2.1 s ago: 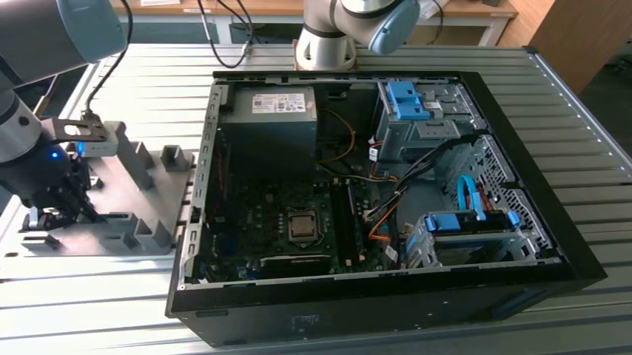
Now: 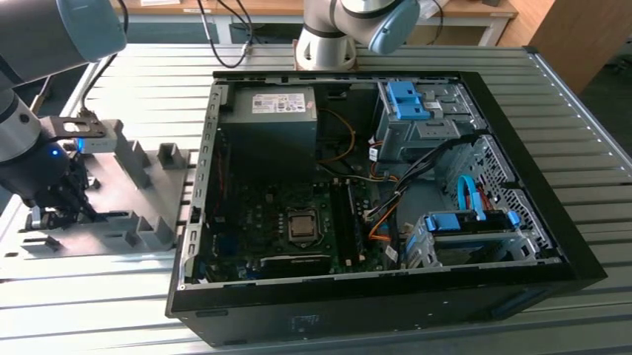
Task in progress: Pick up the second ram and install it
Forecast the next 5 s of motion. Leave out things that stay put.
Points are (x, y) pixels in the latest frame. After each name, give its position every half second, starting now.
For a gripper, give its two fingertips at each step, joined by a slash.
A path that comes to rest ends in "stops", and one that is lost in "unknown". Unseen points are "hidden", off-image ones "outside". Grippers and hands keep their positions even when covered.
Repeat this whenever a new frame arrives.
RAM stick: (79, 218) (78, 217) (77, 215) (76, 215) (75, 214) (74, 213) (73, 212) (72, 211) (71, 210) stops
gripper: (92, 224)/(91, 227) (91, 223)/(90, 226) (89, 222)/(89, 224) (88, 220)/(87, 223) (87, 220)/(86, 222) (86, 219)/(85, 221) (85, 218)/(85, 220) (85, 217)/(84, 220) (83, 216)/(82, 218) stops

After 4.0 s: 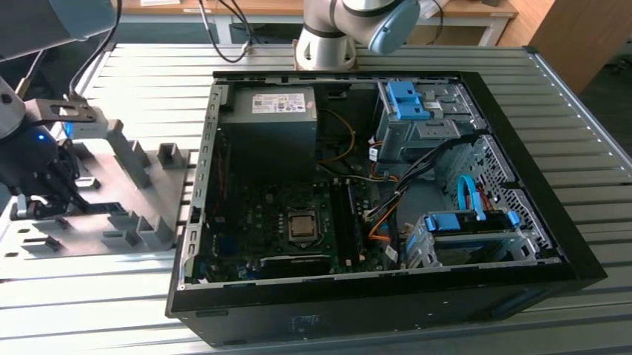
RAM stick: (71, 210) (70, 208) (68, 206) (66, 205) (65, 203) (62, 200) (59, 197) (55, 194) (51, 190) (47, 187) (42, 182)
gripper: (83, 216)/(82, 218) (81, 214)/(80, 217) (80, 213)/(79, 215) (78, 211)/(77, 214) (76, 209)/(75, 212) (73, 207)/(72, 209) (70, 204)/(69, 206) (67, 201)/(66, 203) (63, 197)/(62, 200) (59, 193)/(58, 196) (53, 188)/(52, 190)

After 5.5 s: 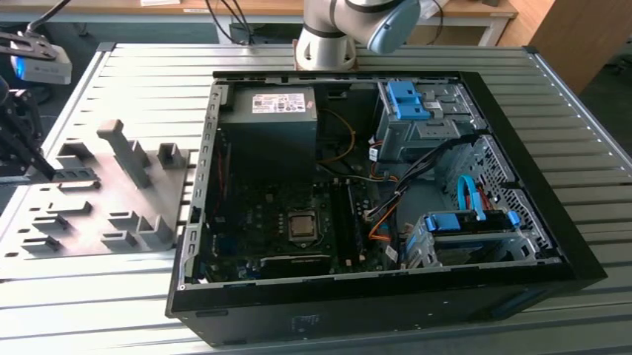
RAM stick: (38, 177) (32, 173) (27, 169) (22, 163) (16, 158) (10, 152) (4, 144) (1, 135) (0, 130) stops
gripper: (48, 183)/(47, 186) (44, 180)/(43, 182) (40, 175)/(38, 178) (35, 171)/(33, 173) (29, 165)/(28, 168) (22, 159)/(21, 162) (14, 152)/(13, 154) (5, 143)/(4, 146) (0, 138)/outside (0, 138)/outside (6, 138)/(4, 141)

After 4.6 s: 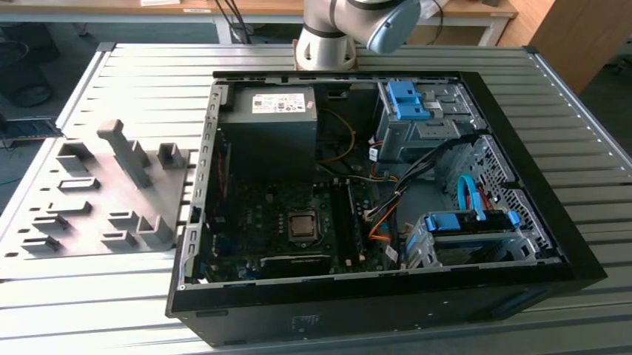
RAM stick: (0, 129) (1, 129) (15, 129) (31, 129) (43, 129) (55, 129) (68, 128) (80, 128) (92, 128) (104, 127) (122, 127)
gripper: (0, 138)/outside (9, 137)/(7, 140) (26, 137)/(25, 139) (43, 136)/(41, 139) (56, 135)/(54, 138) (67, 134)/(66, 137) (78, 134)/(77, 137) (90, 133)/(89, 136) (102, 133)/(101, 135) (115, 132)/(114, 135) (132, 131)/(131, 134)

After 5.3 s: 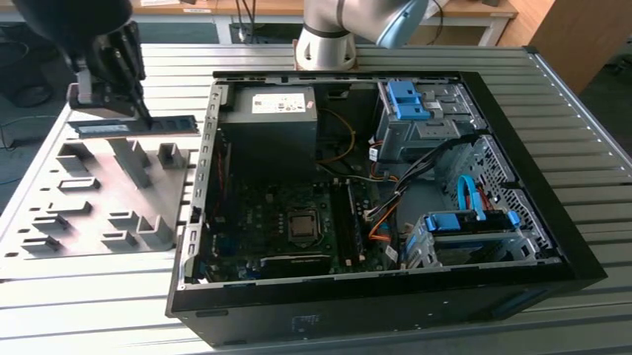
RAM stick: (133, 126) (146, 126) (159, 126) (173, 125) (186, 125) (199, 125) (212, 125) (225, 124) (237, 124) (250, 124) (264, 123)
gripper: (142, 131)/(142, 133) (155, 130)/(154, 133) (168, 129)/(167, 132) (182, 129)/(182, 131) (196, 128)/(196, 131) (209, 127)/(209, 130) (221, 127)/(221, 129) (233, 126)/(233, 129) (244, 125)/(244, 128) (256, 125)/(256, 127) (272, 124)/(272, 127)

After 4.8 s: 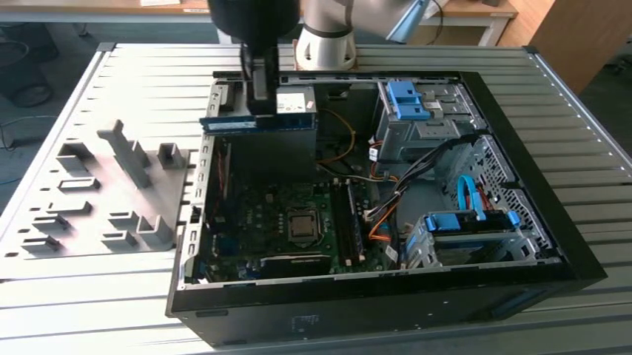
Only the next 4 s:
RAM stick: (258, 123) (273, 123) (287, 123) (298, 123) (309, 126) (316, 131) (320, 137) (321, 141) (323, 145)
gripper: (266, 124)/(266, 127) (280, 124)/(280, 126) (295, 123)/(295, 126) (307, 122)/(307, 125) (316, 123)/(317, 126) (325, 129)/(325, 131) (328, 135)/(329, 138) (329, 141)/(330, 143) (331, 144)/(331, 146)

